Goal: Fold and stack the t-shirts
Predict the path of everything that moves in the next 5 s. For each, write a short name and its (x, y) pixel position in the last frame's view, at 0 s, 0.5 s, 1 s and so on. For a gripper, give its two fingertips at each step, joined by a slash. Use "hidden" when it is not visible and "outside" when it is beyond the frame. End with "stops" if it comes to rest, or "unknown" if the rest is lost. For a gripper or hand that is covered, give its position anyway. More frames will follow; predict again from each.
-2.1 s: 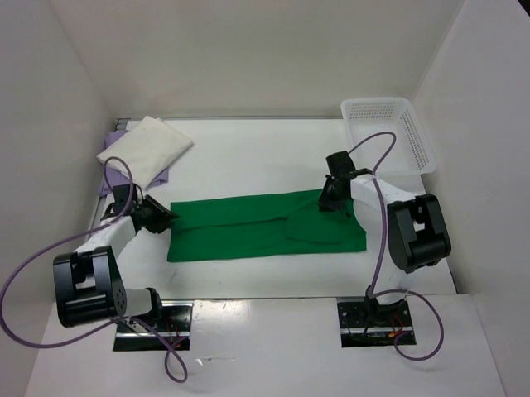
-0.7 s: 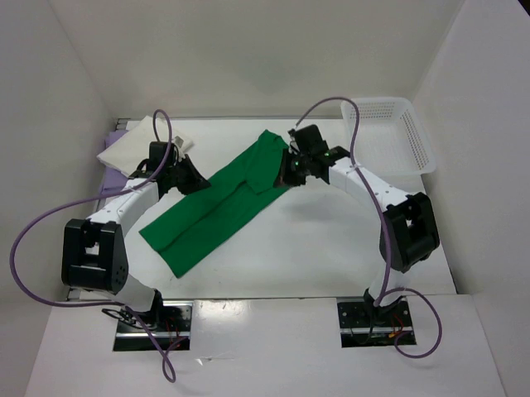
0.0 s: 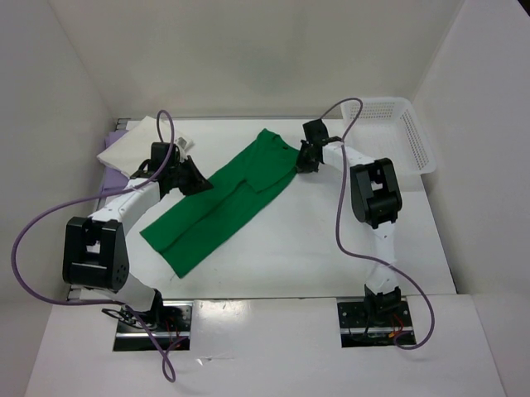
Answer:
green t-shirt: (220, 203) (224, 196) (224, 195) (235, 195) (266, 195) (267, 196) (267, 196) (267, 196) (267, 193) (269, 184) (270, 176)
left gripper: (213, 185)/(210, 188) (211, 187)/(209, 189) (211, 191)/(209, 193) (215, 197)/(212, 200) (226, 214)/(218, 218) (231, 252)/(221, 256) (234, 264)/(228, 267) (234, 267)/(232, 269) (234, 254)/(232, 257) (236, 220)/(234, 223) (239, 192)/(237, 195)
right gripper: (296, 170)/(299, 172) (279, 165)/(286, 170) (261, 187)/(267, 191) (259, 205)/(263, 207) (294, 207)/(303, 212) (299, 240)/(311, 247) (296, 261)/(304, 267) (296, 266)/(299, 269) (297, 252)/(300, 255) (299, 217)/(301, 220) (300, 192)/(302, 194)

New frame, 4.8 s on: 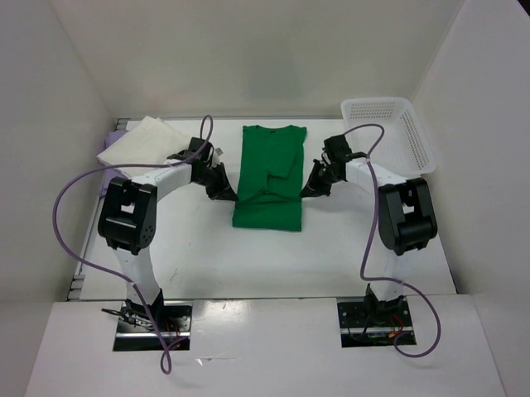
green t-shirt: (270, 178) (271, 174) (271, 174) (270, 177) (271, 185) (272, 191) (272, 191) (272, 191) (272, 190) (272, 190) (268, 203)
left gripper: (238, 198)/(236, 200) (241, 182)/(239, 185) (243, 179)/(241, 182) (249, 210)/(245, 214) (246, 218)/(241, 222) (243, 221)/(239, 225) (249, 230)/(245, 234) (244, 234)/(238, 239) (241, 238)/(233, 243) (240, 239)/(237, 242) (234, 247)/(231, 250)
right gripper: (300, 194)/(302, 197) (300, 186)/(302, 189) (301, 177)/(304, 180) (289, 213)/(293, 215) (285, 217)/(289, 218) (280, 208)/(284, 210) (270, 203)/(274, 204) (285, 213)/(294, 217) (298, 223)/(308, 229) (301, 234)/(306, 237) (293, 251)/(297, 252)

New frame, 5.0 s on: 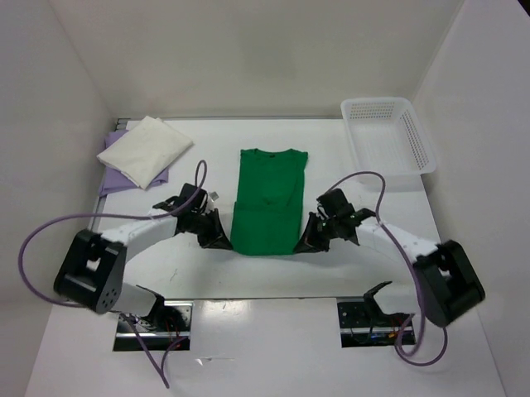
green t-shirt: (268, 203) (270, 199) (275, 190) (280, 188) (282, 187) (278, 201) (277, 203) (277, 202) (277, 202) (278, 201) (291, 192)
left gripper: (234, 247)/(231, 250) (236, 193)/(233, 196) (248, 158)/(245, 161) (259, 150)/(252, 156) (279, 180)/(272, 185) (276, 217)/(270, 221) (263, 185)/(257, 190) (260, 185)/(252, 191) (259, 189)/(247, 196) (258, 192)/(244, 200) (276, 170)/(272, 174)
right gripper: (293, 251)/(296, 252) (296, 196)/(299, 198) (307, 176)/(309, 178) (312, 179)/(315, 181) (315, 171)/(319, 175) (288, 180)/(291, 182) (283, 174)/(287, 176) (289, 175)/(295, 179) (296, 178)/(305, 183) (303, 180)/(315, 187) (319, 179)/(330, 188)

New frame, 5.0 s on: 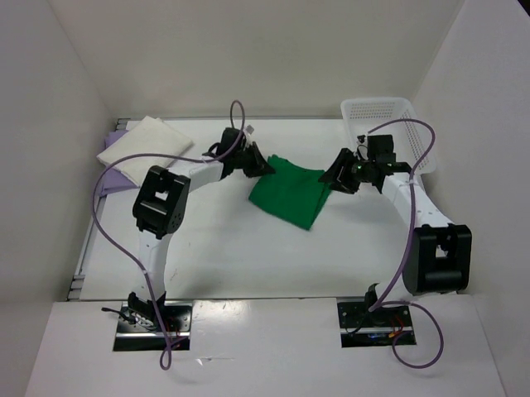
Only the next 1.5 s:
green t-shirt: (291, 192) (200, 124) (181, 133) (163, 144)
left gripper: (276, 170)/(272, 174) (187, 106)/(183, 111) (199, 144)/(190, 154) (214, 185)/(199, 201)
right gripper: (319, 179)/(330, 188) (320, 185)/(331, 193) (302, 197)/(318, 205) (283, 209)/(304, 218)

